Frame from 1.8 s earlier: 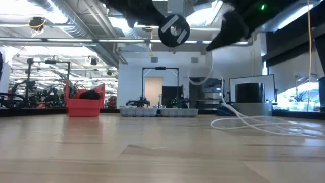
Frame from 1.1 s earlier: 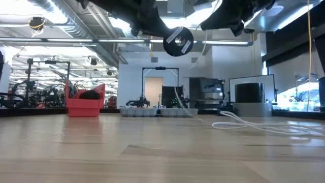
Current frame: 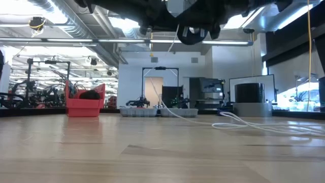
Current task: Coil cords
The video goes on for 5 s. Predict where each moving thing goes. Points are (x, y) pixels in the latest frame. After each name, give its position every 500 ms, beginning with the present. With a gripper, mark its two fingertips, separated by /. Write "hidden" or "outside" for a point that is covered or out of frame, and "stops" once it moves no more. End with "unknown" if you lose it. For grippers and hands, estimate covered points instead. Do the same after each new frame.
black cable spool: (192, 30) (194, 27) (193, 16) (192, 13) (192, 12) (192, 10) (192, 8) (192, 9) (191, 8) (192, 4) (192, 3)
robot's left gripper: (183, 29)/(183, 29) (184, 25)/(184, 25) (183, 17)/(183, 17) (183, 16)/(183, 16) (182, 15)/(182, 15) (183, 12)/(183, 12) (183, 10)/(183, 10) (182, 11)/(182, 11) (182, 11)/(182, 11) (182, 8)/(182, 8) (182, 5)/(182, 5)
robot's right gripper: (175, 22)/(175, 22) (181, 45)/(182, 45) (220, 45)/(218, 48) (206, 80)/(207, 78) (187, 88)/(190, 87) (174, 92)/(176, 89) (170, 94)/(170, 90) (171, 95)/(171, 90) (162, 80)/(164, 77) (154, 85)/(155, 83) (167, 83)/(167, 83)

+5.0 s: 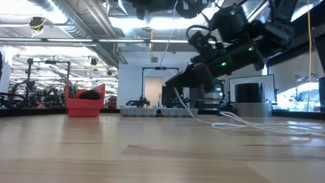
black cable spool: (192, 3) (185, 7) (184, 23) (185, 41) (186, 51) (187, 50) (191, 41) (189, 32) (185, 26) (183, 25) (181, 24)
white cord: (244, 123) (250, 120) (255, 119) (259, 118) (261, 118) (259, 120) (259, 120) (258, 121) stops
robot's left gripper: (182, 5)/(182, 5) (175, 7)/(175, 7) (167, 31)/(167, 31) (172, 52)/(172, 52) (179, 51)/(179, 51) (179, 50)/(179, 50) (185, 37)/(185, 37) (181, 32)/(181, 32) (175, 21)/(175, 21) stops
robot's right gripper: (167, 83)/(167, 83) (197, 74)/(197, 73) (217, 57)/(217, 57) (212, 31)/(212, 32) (189, 30)/(189, 31) (173, 44)/(173, 44) (174, 53)/(174, 53) (176, 62)/(177, 62) (185, 74)/(185, 74) (189, 77)/(190, 77) (185, 83)/(186, 83)

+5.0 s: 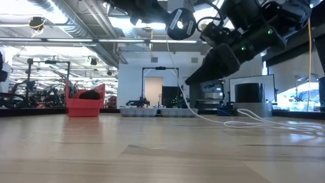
black cable spool: (181, 24) (179, 30) (177, 36) (177, 43) (184, 51) (189, 42) (190, 35) (191, 33) (191, 32) (191, 32) (188, 34)
white cord: (256, 121) (258, 118) (259, 116) (261, 114) (261, 117) (260, 119) (259, 120) (259, 120) (258, 120) (259, 120) (261, 120)
robot's left gripper: (173, 21)/(173, 21) (173, 22)/(173, 22) (172, 23)/(172, 23) (170, 41)/(170, 41) (176, 50)/(176, 50) (184, 36)/(184, 36) (184, 29)/(184, 29) (184, 28)/(184, 28) (185, 27)/(185, 27) stops
robot's right gripper: (185, 83)/(186, 83) (178, 91)/(179, 91) (192, 79)/(192, 79) (201, 45)/(201, 45) (183, 36)/(183, 36) (176, 51)/(176, 51) (178, 62)/(179, 62) (201, 55)/(201, 57) (211, 87)/(208, 88) (189, 105)/(188, 105) (201, 95)/(201, 95)

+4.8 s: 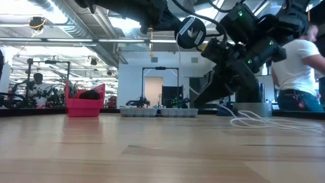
black cable spool: (190, 33) (186, 36) (181, 40) (183, 45) (187, 51) (189, 47) (186, 36) (185, 33) (185, 33) (184, 33) (181, 38)
white cord: (259, 120) (264, 119) (268, 118) (266, 118) (262, 120) (257, 121) (252, 121) (252, 120) (252, 121) (252, 120) (255, 118)
robot's left gripper: (184, 27)/(184, 27) (178, 26)/(178, 26) (179, 29)/(179, 29) (174, 48)/(174, 48) (182, 52)/(182, 52) (187, 44)/(187, 44) (185, 25)/(185, 25) stops
robot's right gripper: (194, 103)/(194, 103) (210, 79)/(210, 79) (217, 73)/(217, 73) (207, 42)/(207, 42) (188, 33)/(188, 34) (174, 57)/(174, 57) (179, 71)/(179, 71) (199, 66)/(198, 70) (212, 78)/(208, 81) (195, 89)/(192, 91) (201, 98)/(200, 98)

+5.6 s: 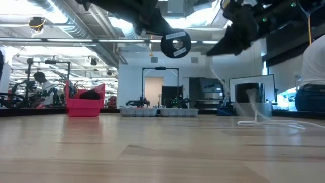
black cable spool: (176, 44) (179, 48) (181, 53) (182, 54) (183, 49) (184, 48) (184, 48) (184, 48) (184, 48) (184, 48) (183, 44)
white cord: (259, 115) (255, 117) (250, 119) (248, 120) (246, 121) (245, 121) (244, 121) (244, 121) (244, 121) (244, 121) (250, 120)
robot's left gripper: (177, 35)/(177, 35) (179, 46)/(179, 46) (181, 45)/(181, 45) (180, 43)/(180, 43) (181, 41)/(181, 41) (182, 39)/(182, 39) (182, 39)/(182, 39) (182, 39)/(182, 39) (182, 39)/(182, 39) (182, 39)/(182, 39) (182, 35)/(182, 35)
robot's right gripper: (206, 54)/(206, 54) (192, 28)/(192, 28) (162, 36)/(162, 37) (175, 71)/(175, 71) (197, 72)/(196, 74) (180, 69)/(180, 71) (153, 87)/(156, 87) (157, 95)/(158, 94) (154, 84)/(156, 85) (145, 83)/(148, 84) (164, 91)/(164, 91)

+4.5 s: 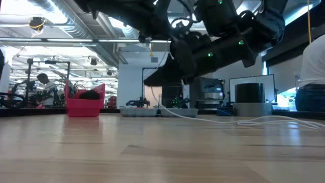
black cable spool: (184, 48) (183, 44) (182, 39) (181, 35) (187, 41) (192, 45) (193, 43) (194, 41) stops
white cord: (244, 121) (250, 120) (256, 120) (262, 119) (262, 113) (260, 109) (252, 113) (245, 116) (238, 119) stops
robot's left gripper: (182, 39)/(182, 39) (182, 35)/(182, 35) (180, 17)/(180, 17) (179, 26)/(179, 26) (182, 42)/(182, 42) (187, 38)/(187, 38) (189, 35)/(189, 35) (189, 32)/(189, 32) stops
robot's right gripper: (145, 83)/(148, 84) (164, 91)/(164, 91) (197, 91)/(197, 91) (208, 57)/(208, 57) (193, 29)/(193, 29) (171, 37)/(171, 37) (191, 69)/(191, 69) (205, 55)/(204, 56) (206, 73)/(206, 73) (199, 80)/(198, 81) (198, 76)/(197, 78)

